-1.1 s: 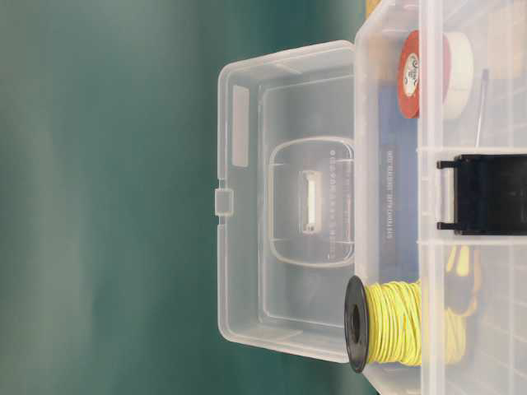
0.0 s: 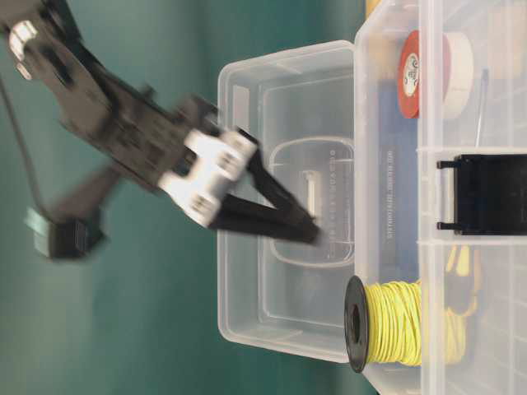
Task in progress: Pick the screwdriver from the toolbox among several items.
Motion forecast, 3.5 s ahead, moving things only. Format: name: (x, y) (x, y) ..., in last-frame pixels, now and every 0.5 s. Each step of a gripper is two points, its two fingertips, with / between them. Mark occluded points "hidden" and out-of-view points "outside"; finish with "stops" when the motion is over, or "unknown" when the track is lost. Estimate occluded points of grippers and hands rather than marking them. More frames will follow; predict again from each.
yellow-handled cutting pliers: (463, 265) (440, 264) (417, 262) (444, 289) (502, 333) hidden hidden hidden
screwdriver with metal shaft: (478, 145) (467, 150) (456, 155) hidden hidden hidden hidden hidden
black robot gripper: (319, 239)/(315, 233) (369, 241)/(365, 236) (419, 244)/(414, 238) outside outside outside (407, 308)/(400, 298) (263, 204)/(265, 187)

